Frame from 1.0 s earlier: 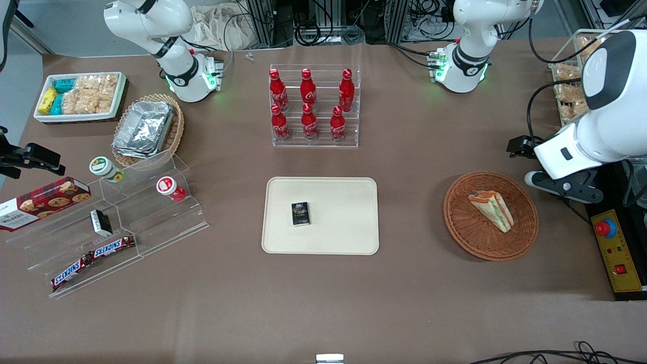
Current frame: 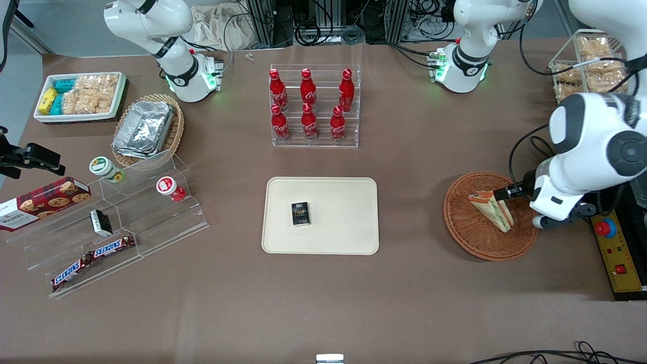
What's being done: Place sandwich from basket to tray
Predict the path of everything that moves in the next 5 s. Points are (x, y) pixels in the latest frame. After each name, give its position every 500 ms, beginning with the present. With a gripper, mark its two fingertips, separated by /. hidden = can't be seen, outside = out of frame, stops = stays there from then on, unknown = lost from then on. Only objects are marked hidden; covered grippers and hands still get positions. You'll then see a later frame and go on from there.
wrapped triangular sandwich: (492, 209) (492, 209) (492, 209) (491, 208) (487, 205) (467, 200) hidden hidden hidden (362, 219) (362, 219)
gripper: (498, 198)/(528, 189) (487, 208)/(508, 191) (487, 209)/(506, 191) (484, 211)/(499, 195) (489, 208)/(496, 201) (468, 195)/(474, 191) (379, 189)/(385, 189) (361, 204)/(367, 204) (356, 212)/(366, 211) (355, 215)/(383, 213) (424, 197)/(458, 195)

